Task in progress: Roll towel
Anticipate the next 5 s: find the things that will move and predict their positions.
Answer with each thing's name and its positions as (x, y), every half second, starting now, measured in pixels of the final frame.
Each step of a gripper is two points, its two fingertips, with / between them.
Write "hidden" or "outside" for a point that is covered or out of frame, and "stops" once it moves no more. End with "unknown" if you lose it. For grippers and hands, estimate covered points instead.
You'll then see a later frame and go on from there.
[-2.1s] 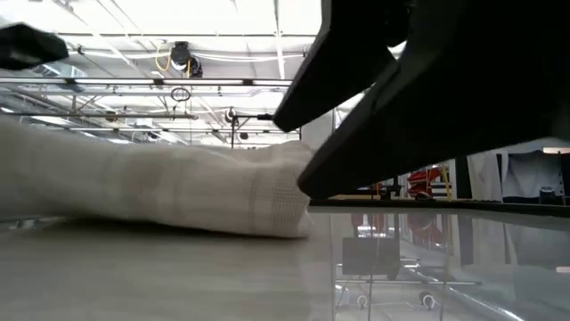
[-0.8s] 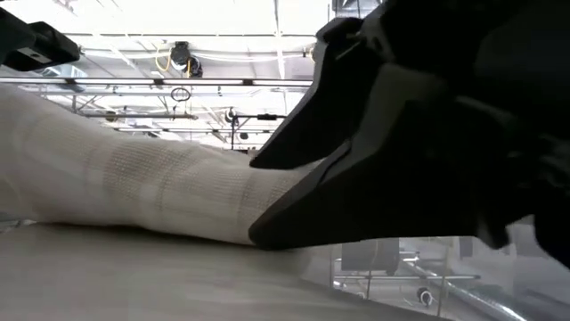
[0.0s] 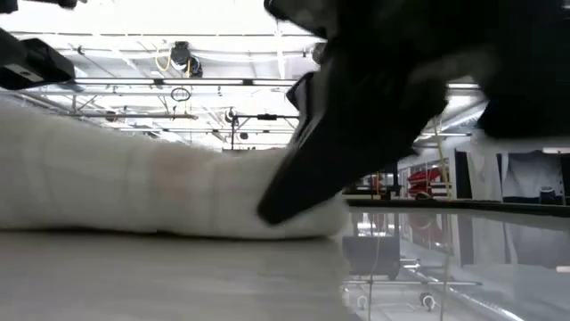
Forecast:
cream striped towel: (156, 183) (168, 172) (183, 184) (185, 186) (189, 188) (192, 189) (196, 190) (205, 189) (217, 187) (212, 182) (211, 181)
robot's left gripper: outside outside (16, 194)/(8, 192) (47, 192)/(40, 189) (58, 191)/(52, 189) (74, 190)/(68, 188) (79, 190)/(74, 187) (79, 190)/(74, 187) (99, 199)/(71, 193) (100, 127)/(54, 110) (176, 104)/(163, 106)
robot's right gripper: (268, 213)/(268, 212) (304, 173)/(298, 180) (337, 179)/(332, 187) (342, 198)/(327, 214) (350, 122)/(328, 135) (363, 154)/(337, 135) (343, 206)/(325, 185) (334, 215)/(332, 214) (348, 183)/(347, 184) (334, 180)/(333, 181) (321, 178)/(320, 179)

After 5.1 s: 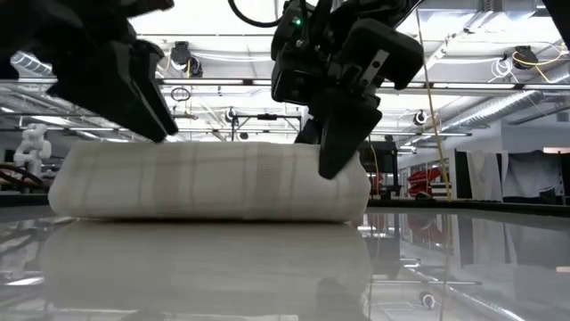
cream striped towel: (210, 181) (211, 182) (213, 183) (221, 187) (225, 190) (241, 189) (242, 184) (242, 159) (260, 175) (269, 196) (256, 195)
robot's left gripper: (172, 129)/(161, 134) (156, 112)/(145, 111) (152, 157)/(119, 157) (129, 187)/(126, 187) (143, 183)/(141, 182) (158, 180)/(157, 180) (163, 178)/(161, 178) (119, 146)/(115, 144) (103, 181)/(99, 179) (129, 209)/(127, 207) (130, 214)/(128, 213)
robot's right gripper: (320, 177)/(319, 178) (320, 178)/(319, 180) (321, 179)/(320, 180) (330, 183)/(327, 187) (332, 120)/(317, 129) (360, 181)/(342, 168) (363, 214)/(351, 204) (417, 148)/(415, 149) (443, 166)/(441, 168) (440, 213)/(437, 215) (419, 197)/(398, 211)

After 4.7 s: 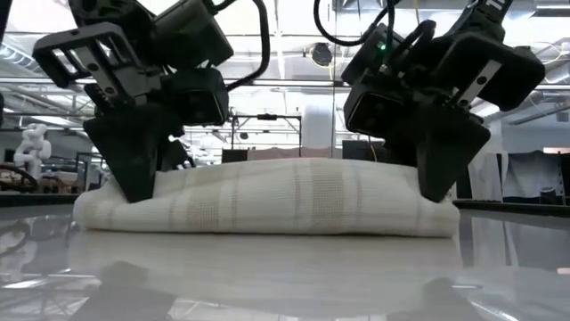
cream striped towel: (267, 198) (257, 193) (257, 192) (253, 196) (249, 199) (249, 198) (249, 193) (249, 192) (250, 192) (252, 193) (256, 194)
robot's left gripper: (129, 213)/(127, 212) (131, 215)/(130, 213) (136, 216)/(134, 214) (139, 217)/(137, 216) (142, 218)/(141, 217) (143, 217)/(142, 216) (164, 211)/(150, 188) (182, 97)/(159, 58) (181, 116)/(147, 92) (178, 162)/(155, 174) (173, 171)/(140, 204)
robot's right gripper: (434, 216)/(422, 227) (420, 173)/(400, 180) (465, 89)/(416, 94) (395, 196)/(374, 161) (385, 219)/(361, 179) (386, 238)/(359, 215) (387, 241)/(362, 231) stops

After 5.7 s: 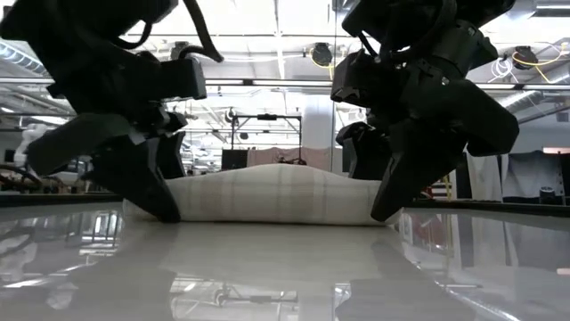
cream striped towel: (262, 196) (257, 191) (253, 186) (250, 186) (245, 187) (242, 188) (238, 187) (235, 186) (240, 185) stops
robot's left gripper: (186, 203)/(172, 220) (169, 209)/(163, 212) (154, 212)/(147, 211) (152, 210)/(146, 206) (145, 206)/(139, 200) (143, 204)/(137, 199) (141, 203)/(134, 197) (140, 202)/(133, 195) (142, 201)/(135, 194) stops
robot's right gripper: (394, 244)/(363, 233) (386, 222)/(358, 202) (404, 173)/(379, 145) (399, 162)/(368, 129) (381, 201)/(354, 169) (354, 207)/(337, 189) (357, 218)/(331, 197) (374, 212)/(349, 187) (390, 166)/(356, 132) (361, 196)/(338, 165) (376, 181)/(347, 145)

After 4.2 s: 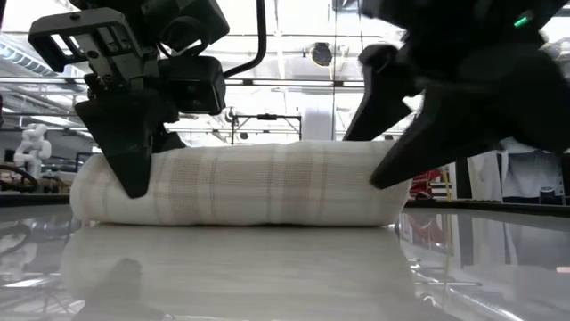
cream striped towel: (241, 185) (242, 184) (242, 184) (243, 185) (233, 188) (223, 185) (223, 182) (232, 184) (241, 186) (246, 187) (248, 189)
robot's left gripper: (143, 200)/(137, 193) (145, 199)/(138, 193) (143, 199)/(137, 192) (143, 199)/(136, 192) (141, 197)/(133, 190) (148, 179)/(127, 154) (186, 94)/(169, 67) (186, 105)/(169, 88) (200, 136)/(182, 138) (190, 158)/(171, 171) (180, 195)/(172, 197)
robot's right gripper: (374, 182)/(346, 150) (361, 182)/(340, 146) (368, 183)/(342, 148) (362, 185)/(340, 158) (343, 206)/(334, 199) (341, 205)/(336, 206) (344, 197)/(339, 200) (342, 195)/(339, 200) (352, 211)/(350, 216) stops

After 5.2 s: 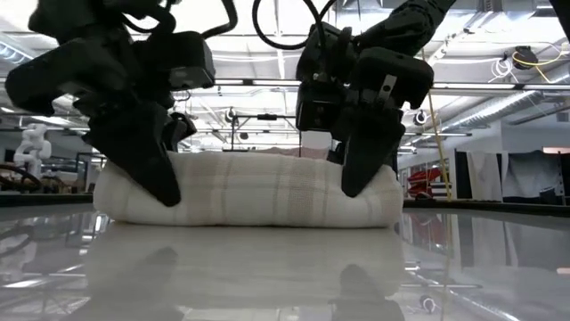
cream striped towel: (248, 190) (247, 189) (245, 187) (244, 186) (244, 186) (243, 186) (240, 186) (242, 186) (240, 185) (235, 183) (235, 183)
robot's left gripper: (173, 201)/(169, 201) (176, 199)/(171, 197) (169, 200)/(164, 197) (174, 196)/(170, 192) (177, 194)/(174, 190) (179, 194)/(176, 189) (178, 193)/(175, 189) (177, 193)/(174, 189) (188, 188)/(173, 173) (180, 101)/(155, 65) (151, 111)/(122, 92)
robot's right gripper: (351, 209)/(346, 219) (382, 165)/(364, 168) (398, 134)/(374, 124) (361, 176)/(347, 148) (369, 192)/(345, 158) (352, 201)/(331, 173) (346, 200)/(323, 167) (348, 209)/(322, 183) (340, 209)/(324, 201) (335, 208)/(325, 205) (339, 203)/(330, 205)

